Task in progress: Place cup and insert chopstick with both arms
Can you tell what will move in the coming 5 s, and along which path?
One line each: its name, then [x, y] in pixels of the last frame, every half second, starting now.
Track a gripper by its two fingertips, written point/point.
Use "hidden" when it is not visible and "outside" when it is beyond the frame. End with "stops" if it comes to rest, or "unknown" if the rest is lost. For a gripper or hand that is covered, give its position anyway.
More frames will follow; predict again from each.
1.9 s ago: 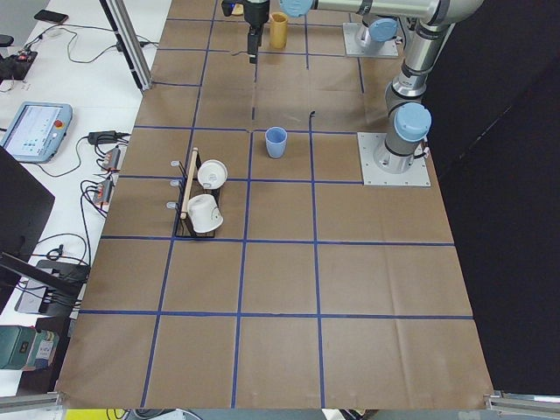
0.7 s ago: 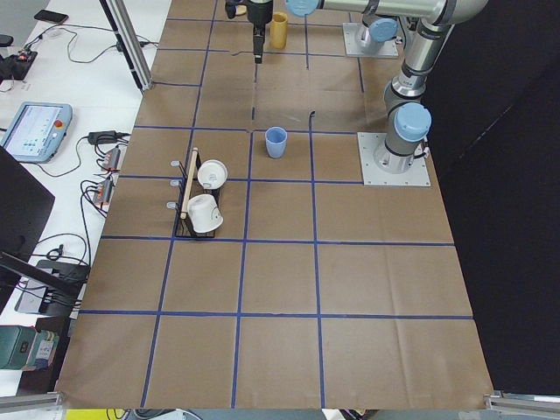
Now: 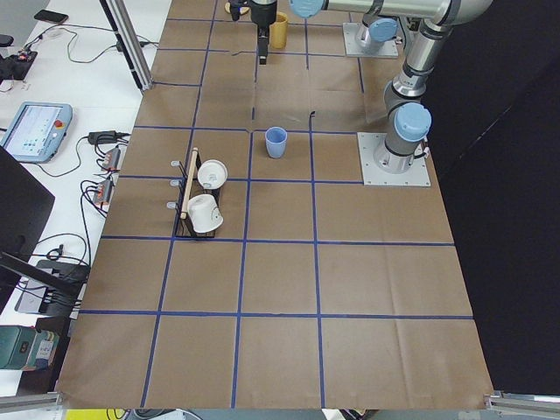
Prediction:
light blue cup: [276, 143] [276, 143] [276, 143] [276, 143] [276, 143] [276, 143] [276, 143] [276, 143] [275, 140] [268, 117] [262, 94]
right gripper: [263, 65]/[263, 60] [262, 64]/[262, 59] [262, 64]/[262, 59] [265, 88]/[264, 82] [267, 113]/[267, 107] [270, 137]/[270, 131] [272, 140]/[271, 134] [274, 144]/[273, 138] [275, 144]/[274, 139] [269, 120]/[268, 115] [262, 95]/[261, 91]

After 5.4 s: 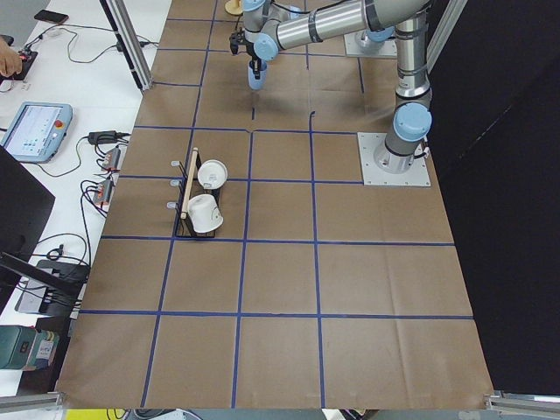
pink chopstick: hidden hidden hidden hidden hidden hidden hidden [239, 24] [247, 39] [252, 48] [255, 53]
right gripper: [257, 76]/[256, 72] [254, 76]/[254, 71] [251, 75]/[251, 70] [250, 74]/[251, 68] [254, 69]/[254, 64] [257, 66]/[257, 61] [259, 64]/[259, 59] stops
left gripper: outside outside outside outside outside outside outside [237, 6]/[241, 6] [244, 18]/[248, 18] [249, 25]/[252, 25] [252, 29]/[255, 29]

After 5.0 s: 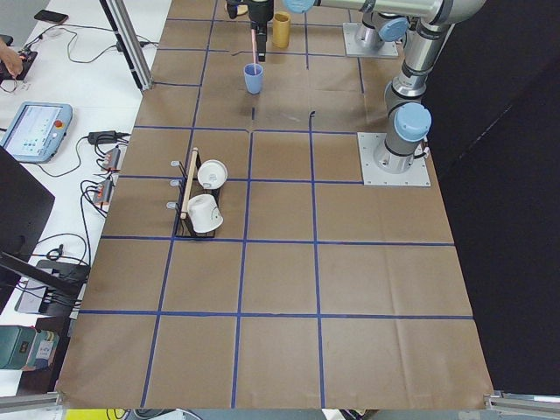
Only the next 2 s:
pink chopstick: [255, 52] [255, 58] [256, 63] [256, 68] [256, 68]

